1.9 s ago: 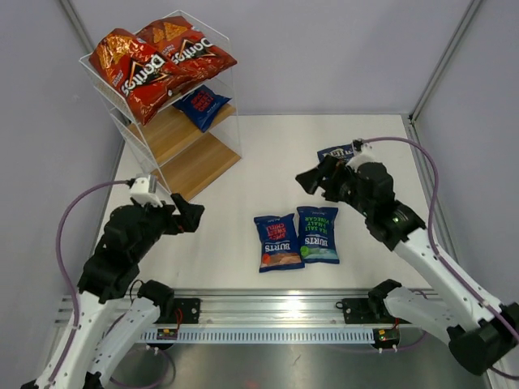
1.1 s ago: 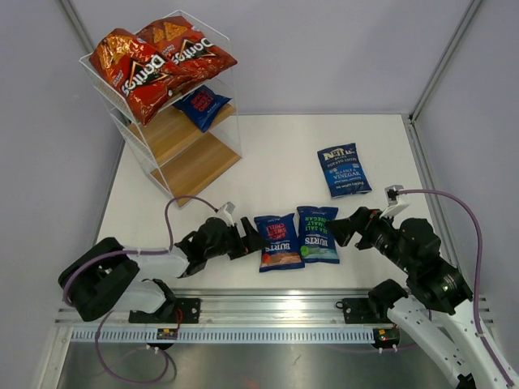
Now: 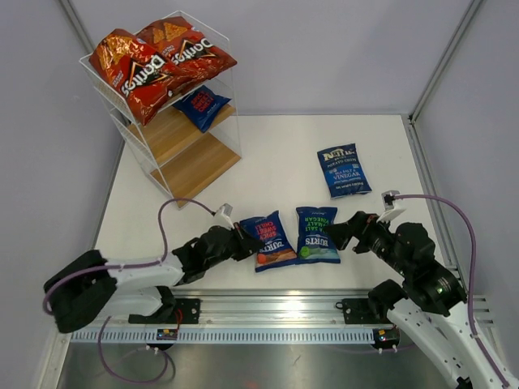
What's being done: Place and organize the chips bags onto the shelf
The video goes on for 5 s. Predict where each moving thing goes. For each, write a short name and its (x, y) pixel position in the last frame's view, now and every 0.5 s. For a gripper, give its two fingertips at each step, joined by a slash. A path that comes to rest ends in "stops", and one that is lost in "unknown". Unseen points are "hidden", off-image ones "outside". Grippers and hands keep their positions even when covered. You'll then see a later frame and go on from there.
blue Burts chips bag with red lettering: (270, 241) (251, 213) (261, 205) (264, 201) (257, 196) (238, 178) (208, 151) (179, 133) (168, 124) (161, 126) (161, 128)
robot's left gripper: (263, 243)/(263, 243) (244, 220)/(244, 220) (255, 212)/(255, 212) (258, 209)/(258, 209) (256, 211)/(256, 210) (208, 200)/(223, 187) (138, 194)/(165, 189) (116, 194)/(143, 192) (117, 197)/(145, 194) (116, 198)/(144, 195) (114, 200)/(141, 196)
robot's right gripper: (325, 227)/(345, 226) (298, 234)/(306, 238) (281, 227)/(286, 221) (272, 215)/(279, 207) (270, 208)/(273, 206) (261, 198)/(264, 196) (211, 144)/(213, 143) (185, 137)/(187, 137) (170, 126)/(174, 127) (159, 130)/(172, 133) (160, 140)/(177, 144)

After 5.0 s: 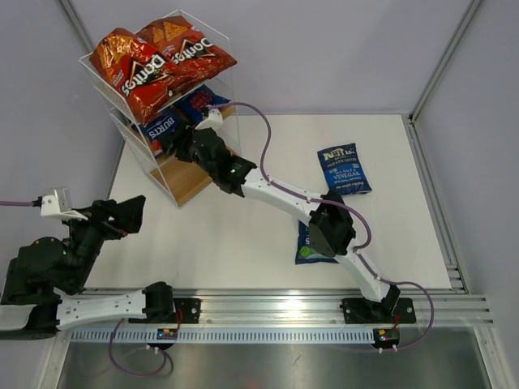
blue Burts chips bag with green lettering: (317, 235) (317, 235) (317, 235) (317, 235) (317, 235) (317, 235) (307, 235) (276, 205) (261, 186) (260, 176) (260, 183)
robot's left gripper: (114, 200)/(141, 196) (114, 201)/(141, 196) (141, 201)/(171, 200) (266, 226)/(290, 235) (293, 221)/(312, 223) (298, 217)/(313, 215) (300, 218)/(300, 218) (266, 189)/(266, 189) (244, 173)/(244, 173) (239, 168)/(239, 168) (239, 177)/(239, 177)
robot's right gripper: (160, 140)/(177, 144) (165, 148)/(190, 154) (222, 174)/(246, 176) (342, 191)/(370, 198) (352, 216)/(377, 218) (348, 215)/(372, 217) (342, 217)/(366, 218) (307, 229)/(326, 227) (280, 228)/(289, 219) (265, 223)/(267, 209) (265, 208)/(266, 195)

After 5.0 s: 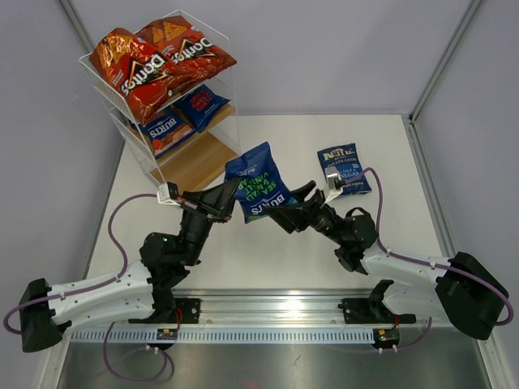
blue Burts chips bag with green lettering: (259, 183) (259, 180) (259, 176) (245, 174) (225, 162) (203, 164) (185, 170) (178, 176) (178, 177) (183, 176) (186, 175)
robot's left gripper: (237, 178)/(237, 178) (233, 185)/(226, 179) (203, 182)/(216, 170) (183, 195)/(214, 194) (158, 211)/(189, 215) (155, 211)/(186, 215) (153, 209)/(184, 211) (154, 209)/(185, 211) (157, 209)/(188, 212) (158, 209)/(189, 212) (167, 209)/(198, 213)
robot's right gripper: (264, 207)/(266, 196) (266, 204)/(266, 198) (267, 195)/(270, 191) (254, 190)/(259, 190) (230, 171)/(234, 173) (206, 167)/(210, 169) (188, 173)/(193, 175) (179, 182)/(185, 183) (177, 184)/(194, 185) (188, 186)/(210, 186) (229, 184)/(251, 187)

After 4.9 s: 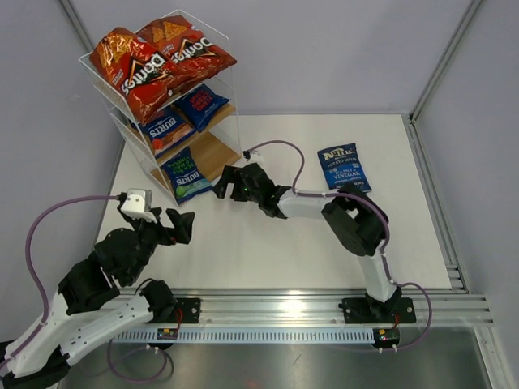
blue Kettle chips bag: (343, 170) (343, 170) (343, 170) (343, 170) (343, 170) (343, 170) (343, 169) (318, 177) (295, 184) (286, 192) (285, 177)
robot's left gripper: (162, 209)/(193, 212) (217, 214)/(243, 218) (275, 197)/(301, 199) (309, 185)/(333, 184) (319, 196)/(340, 188) (328, 192)/(344, 180) (334, 187)/(336, 185) (319, 192)/(319, 192) (295, 192)/(295, 192) (290, 202)/(290, 202) (293, 200)/(293, 200)
robot's right gripper: (215, 189)/(237, 191) (295, 170)/(321, 177) (356, 187)/(386, 197) (366, 206)/(394, 214) (365, 212)/(391, 219) (373, 220)/(396, 225) (366, 218)/(388, 223) (349, 215)/(374, 222) (320, 217)/(338, 227) (313, 208)/(318, 223) (311, 200)/(308, 221)

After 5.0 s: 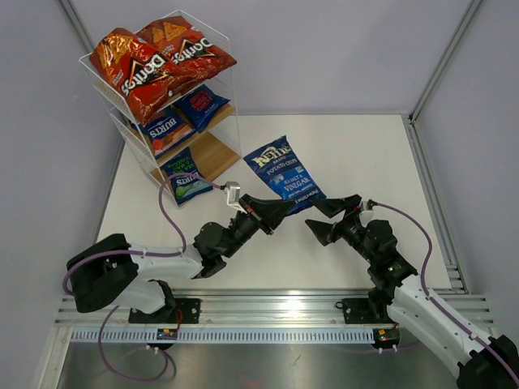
blue Kettle chips bag: (285, 175) (289, 181) (295, 186) (294, 193) (290, 191) (288, 187) (265, 171) (230, 162) (220, 152) (210, 153) (206, 156)
robot's left gripper: (293, 200)/(293, 200) (297, 207)/(298, 208) (298, 210)/(298, 210) (295, 206)/(296, 206) (300, 212)/(300, 212) (256, 201)/(277, 209) (193, 206)/(223, 204) (157, 216)/(189, 217) stops
robot's right gripper: (311, 200)/(307, 220) (308, 183)/(303, 200) (312, 184)/(308, 198) (314, 191)/(311, 205) (309, 200)/(308, 205) (304, 194)/(305, 196) (279, 177)/(281, 179) (243, 166)/(245, 168) (227, 152)/(230, 154) (215, 156)/(218, 158) (219, 162)/(222, 164)

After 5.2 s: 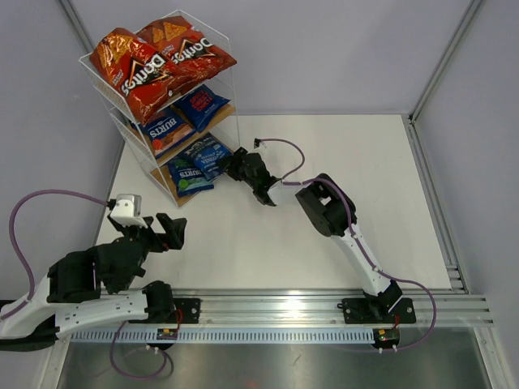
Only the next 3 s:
robot's left gripper: (153, 217)/(184, 218) (153, 217)/(184, 218) (153, 217)/(184, 218) (143, 214)/(176, 208) (121, 213)/(153, 203) (128, 212)/(161, 207) (129, 216)/(163, 212)
robot's right gripper: (218, 161)/(223, 165) (212, 162)/(224, 170) (216, 169)/(234, 178) (238, 175)/(260, 180) (323, 170)/(355, 171) (381, 202)/(417, 204) (394, 213)/(431, 215)

